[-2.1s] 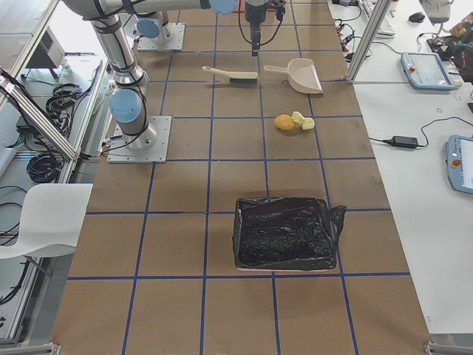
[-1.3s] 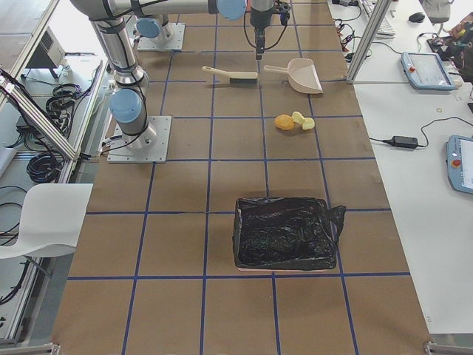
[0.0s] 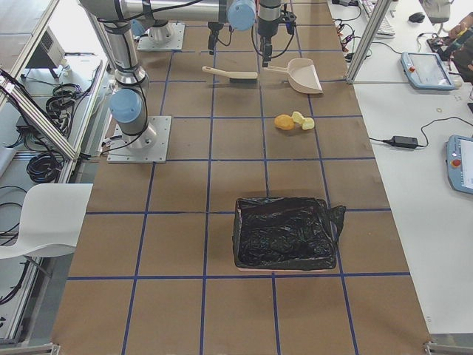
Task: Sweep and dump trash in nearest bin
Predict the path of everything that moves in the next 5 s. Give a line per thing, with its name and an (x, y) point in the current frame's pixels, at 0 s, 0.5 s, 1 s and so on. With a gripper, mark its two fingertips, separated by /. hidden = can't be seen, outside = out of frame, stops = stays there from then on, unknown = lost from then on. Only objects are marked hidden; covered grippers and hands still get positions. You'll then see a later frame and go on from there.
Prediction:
robot's left gripper: (215, 42)/(212, 54) (212, 64)/(208, 76) (210, 68)/(205, 80) (209, 69)/(205, 80) (208, 72)/(206, 78) (208, 72)/(207, 76) (209, 65)/(208, 68) (214, 41)/(213, 45) (228, 10)/(228, 13) outside outside

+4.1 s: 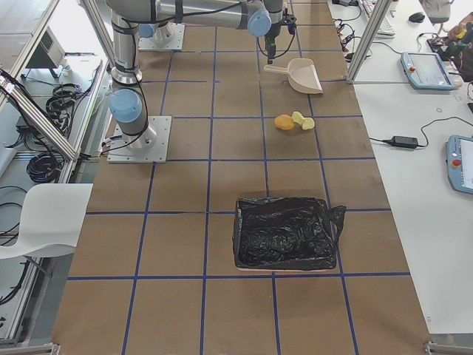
beige dustpan: (301, 75) (301, 75) (301, 75) (301, 76) (301, 76) (301, 77) (304, 79) (308, 82) (312, 85) (306, 110) (300, 135)
robot's left gripper: (233, 2)/(233, 5) outside stops
robot's right gripper: (267, 51)/(269, 64) (267, 57)/(268, 69) (268, 61)/(269, 73) (271, 65)/(271, 77) (270, 68)/(270, 77) (270, 71)/(271, 75) (271, 68)/(272, 72) (275, 68)/(277, 73) (279, 88)/(284, 93) (282, 124)/(288, 129) (287, 153)/(296, 156)

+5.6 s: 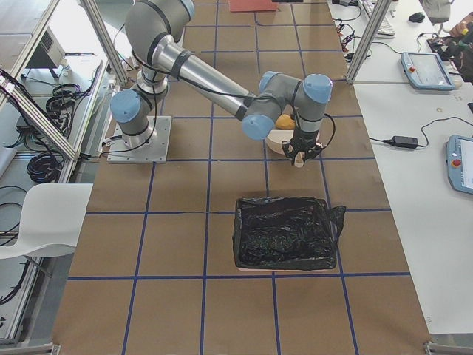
beige hand brush: hidden hidden hidden hidden (268, 35) (269, 57) (272, 87) hidden hidden hidden hidden
robot's left gripper: outside outside outside outside (241, 17)/(240, 21) (240, 52)/(239, 56) (241, 79)/(241, 84) (245, 98)/(246, 103) (247, 106)/(249, 110) (248, 111)/(251, 115) (247, 118)/(250, 122)

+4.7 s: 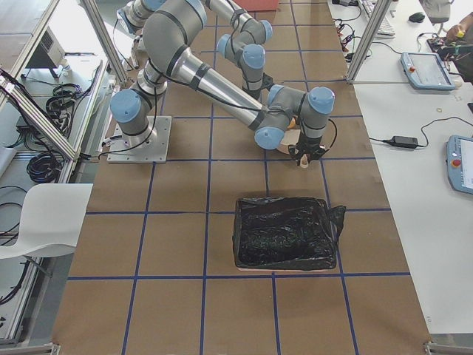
orange bread roll: (285, 123) (288, 126) (290, 130) (292, 134) stops
robot's left gripper: (248, 114)/(251, 118) (247, 119)/(249, 123) (245, 119)/(246, 123) (246, 117)/(245, 121) (245, 110)/(244, 114) (235, 100)/(235, 105) (243, 89)/(244, 93) (263, 99)/(264, 103) (266, 105)/(266, 109) (266, 108)/(265, 112) (264, 110)/(261, 113)

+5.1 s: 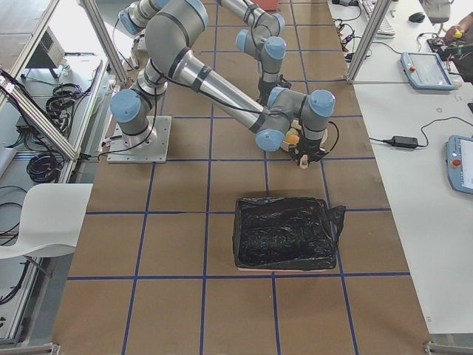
beige hand brush: hidden hidden (271, 93) (256, 84) (241, 76) (233, 72) (232, 74) stops
beige dustpan: (303, 142) (303, 142) (305, 142) (310, 140) (315, 138) (313, 148) (300, 171) (287, 195) (278, 213) (270, 227) (266, 238)
orange bread roll: (292, 138) (292, 138) (292, 138) hidden hidden hidden hidden (263, 200) (260, 209) (254, 223) (251, 233)
yellow food chunk: (294, 132) (294, 131) (294, 131) hidden hidden hidden hidden (280, 190) (277, 198) (271, 211) (267, 222)
yellow food chunk: hidden hidden hidden hidden hidden (316, 148) (303, 174) (289, 199) (280, 218) (274, 231) (270, 241)
robot's left gripper: (263, 109)/(260, 113) (260, 104)/(258, 107) (242, 79)/(241, 83) (212, 62)/(211, 66) (207, 64)/(206, 67) (209, 67)/(208, 71) (209, 67)/(208, 71) (209, 67)/(208, 72) (209, 67)/(208, 72) (215, 59)/(215, 65) (230, 33)/(231, 38)
robot's right gripper: (299, 164)/(307, 165) (299, 165)/(306, 166) (298, 165)/(306, 166) (298, 165)/(306, 166) (296, 164)/(304, 167) (292, 160)/(300, 164) (274, 176)/(281, 182) (241, 210)/(246, 218) (213, 236)/(218, 246) (210, 251)/(215, 262) (215, 249)/(220, 259)

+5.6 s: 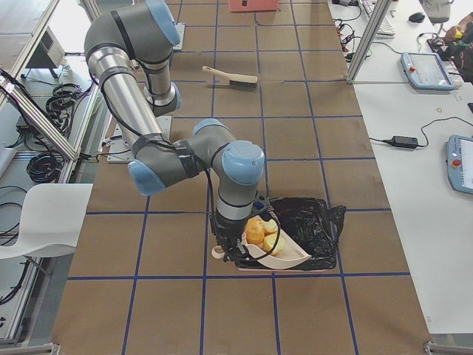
beige hand brush: (232, 76) (232, 76) (232, 76) (232, 76) (232, 76) (232, 76) (232, 77) (232, 79) (231, 82) (230, 85) (229, 89)
beige dustpan: (270, 245) (274, 245) (279, 246) (283, 245) (291, 239) (298, 232) (307, 210) (318, 177) (324, 146) (320, 120) (316, 95)
orange bread roll: (254, 231) (258, 230) (263, 230) (265, 230) (261, 226) (256, 223) stops
yellow food chunk: (269, 226) (274, 223) (278, 219) (282, 216) hidden hidden hidden hidden (282, 216) stops
yellow food chunk: (273, 243) hidden hidden hidden hidden hidden hidden hidden (270, 229) stops
robot's left gripper: outside/(244, 8) outside outside outside stops
robot's right gripper: (221, 252)/(227, 261) (229, 254)/(237, 262) (235, 254)/(244, 261) (246, 257)/(257, 262) (256, 263)/(268, 268) (263, 250)/(275, 254) (263, 221)/(275, 225) (269, 191)/(278, 196) (286, 152)/(293, 157) (292, 119)/(297, 123) (286, 90)/(289, 95)

